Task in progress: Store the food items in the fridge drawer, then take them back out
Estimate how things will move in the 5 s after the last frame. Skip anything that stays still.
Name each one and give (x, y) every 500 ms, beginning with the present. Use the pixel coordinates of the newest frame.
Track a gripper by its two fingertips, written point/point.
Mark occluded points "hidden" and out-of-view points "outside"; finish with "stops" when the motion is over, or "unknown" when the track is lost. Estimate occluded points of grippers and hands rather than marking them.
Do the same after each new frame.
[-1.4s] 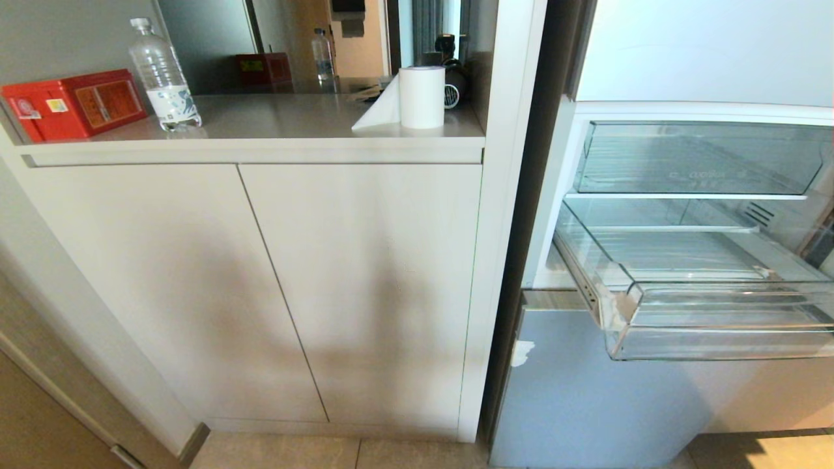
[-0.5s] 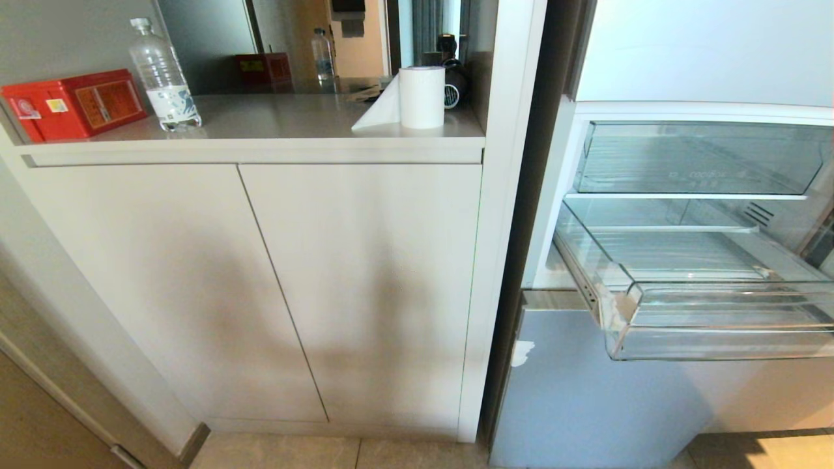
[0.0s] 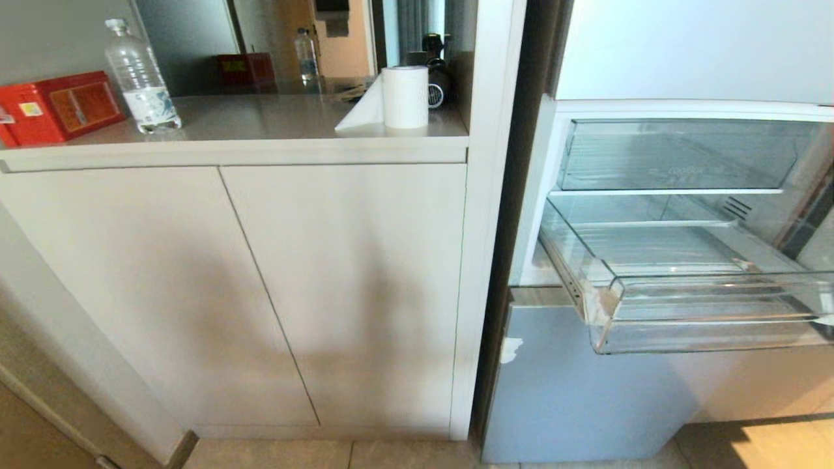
clear plastic fridge drawer: (688, 267) (594, 257) (499, 248) (437, 241) stops

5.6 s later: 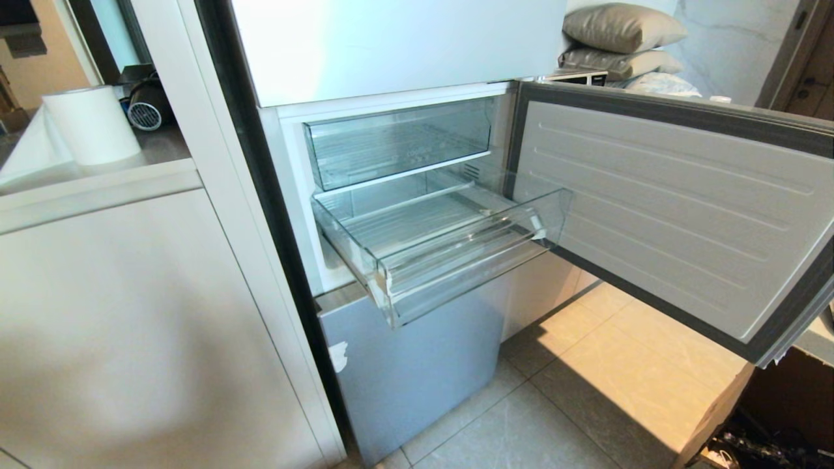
clear plastic fridge drawer: (437, 241) (437, 241) (437, 241) (437, 241) (437, 241) (437, 241) (436, 241) (471, 243) (585, 252) (671, 264) (676, 264)

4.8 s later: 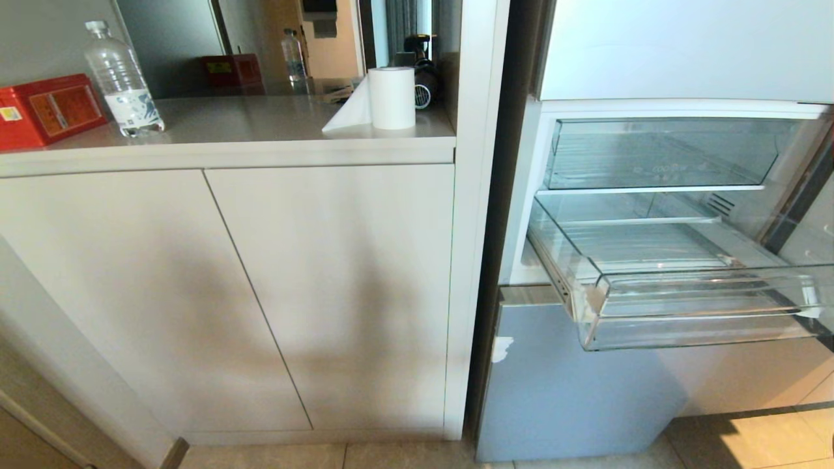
small orange pumpkin: hidden (768, 236) (668, 221) (633, 244) (630, 261) (626, 278) (625, 279) (625, 279) (605, 275) (493, 257) (435, 254)
clear plastic fridge drawer: (676, 264) (676, 264) (676, 264) (676, 264) (676, 264) (676, 264) (676, 264) (675, 264) (654, 261) (527, 246) (461, 241)
robot's right gripper: outside (737, 240)/(787, 240) (630, 213)/(666, 215) (614, 225)/(659, 229) (716, 190)/(743, 193) outside outside outside outside stops

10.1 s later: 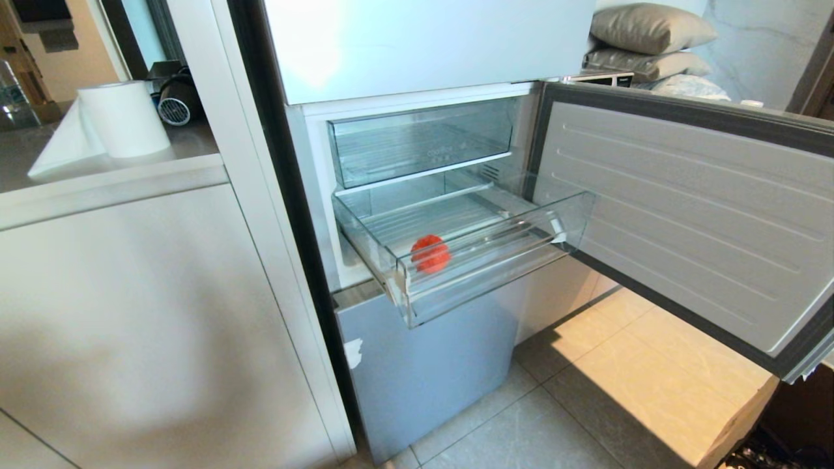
small orange pumpkin: (430, 254) (430, 254) (430, 254) (455, 256) (529, 261) (558, 264) (571, 267) stops
red apple: hidden hidden hidden hidden hidden hidden (743, 266) (692, 245) (631, 224) (626, 250) (636, 257)
clear plastic fridge drawer: (456, 241) (456, 241) (456, 241) (484, 243) (568, 250) (601, 253) (616, 255) stops
robot's right gripper: outside outside outside outside outside outside (748, 297)/(802, 291) (628, 184)/(668, 183) (605, 215)/(641, 215) (604, 211)/(649, 213) (689, 228)/(698, 228)

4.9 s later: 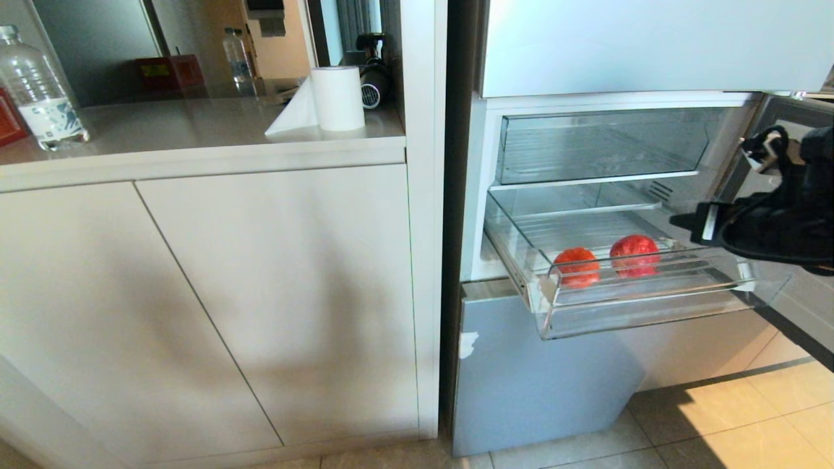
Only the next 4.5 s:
small orange pumpkin: (575, 268) (575, 268) (563, 256) (535, 225) (520, 210) stops
red apple: (635, 257) (647, 258) (641, 245) (615, 217) (603, 197) stops
clear plastic fridge drawer: (620, 255) (620, 255) (613, 246) (594, 221) (583, 208) stops
robot's right gripper: (671, 217)/(692, 218) (724, 316)/(725, 316) (667, 303)/(668, 303) (628, 271)/(629, 271) (692, 294)/(693, 294) outside outside outside stops

